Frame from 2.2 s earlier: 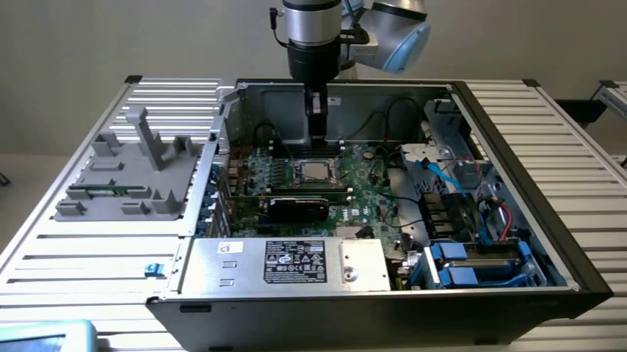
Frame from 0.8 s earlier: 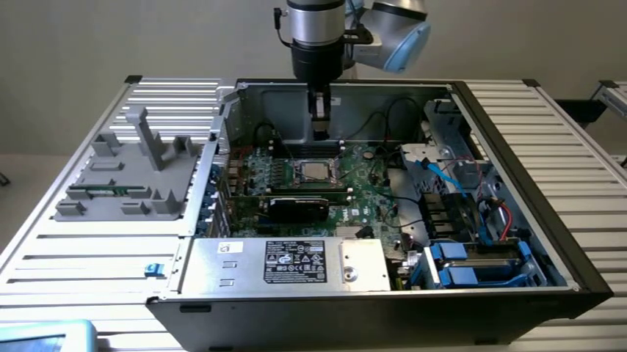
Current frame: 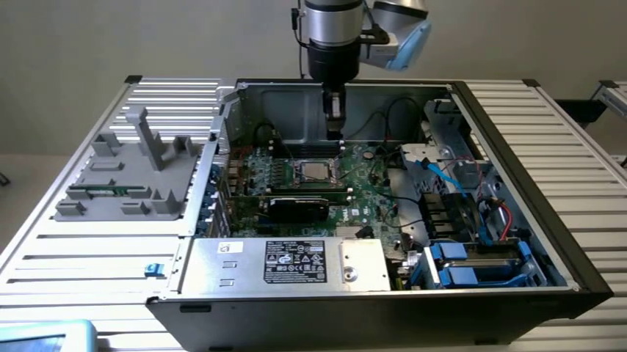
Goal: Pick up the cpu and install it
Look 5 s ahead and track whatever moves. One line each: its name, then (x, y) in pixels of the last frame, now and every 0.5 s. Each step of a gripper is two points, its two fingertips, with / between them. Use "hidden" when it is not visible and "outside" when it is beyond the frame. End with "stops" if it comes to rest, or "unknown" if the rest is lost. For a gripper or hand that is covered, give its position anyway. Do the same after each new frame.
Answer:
gripper: (334, 139)/(334, 138) (342, 139)/(342, 139) (350, 141)/(350, 140) (355, 144)/(355, 144) (359, 148)/(359, 147) (365, 150)/(365, 150) (371, 152)/(371, 152) stops

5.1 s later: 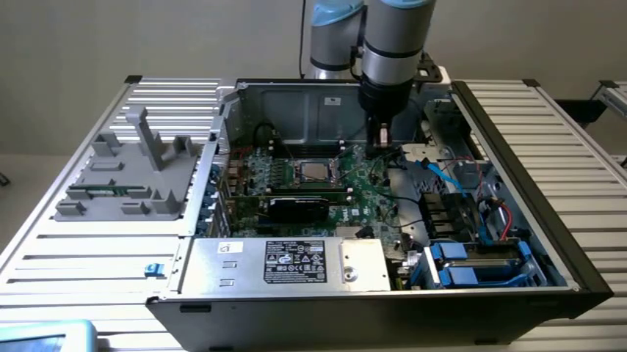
metal CPU socket retention plate: (344, 162) (342, 161) (340, 160) (338, 160) (334, 159) (330, 159) (325, 159) (321, 161) (318, 163) stops
gripper: (371, 156)/(371, 155) (366, 155)/(366, 154) (360, 153)/(360, 152) (356, 150)/(356, 150) (348, 149)/(348, 148) (338, 149)/(338, 148) (327, 149)/(327, 149) (319, 150)/(319, 150) (312, 153)/(312, 152) (309, 156)/(309, 155) (306, 159)/(306, 158)

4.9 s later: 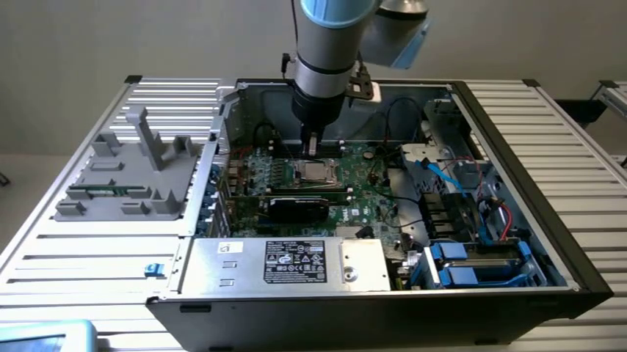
gripper: (306, 158)/(306, 158) (304, 161)/(304, 160) (302, 164)/(302, 164) (300, 167)/(300, 167) (299, 170)/(299, 169) (298, 171)/(298, 171) stops

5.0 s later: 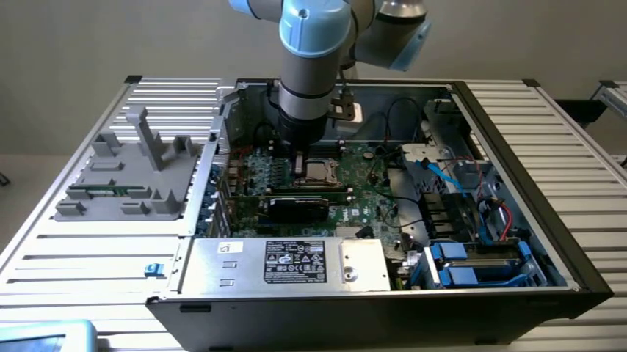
gripper: (296, 174)/(296, 174) (294, 175)/(294, 174) (292, 175)/(292, 174) (291, 175)/(291, 174) (288, 172)/(288, 172) (286, 167)/(286, 167) (285, 160)/(285, 160) (284, 154)/(284, 153) (283, 147)/(283, 147) (283, 140)/(283, 140) (283, 135)/(283, 134)

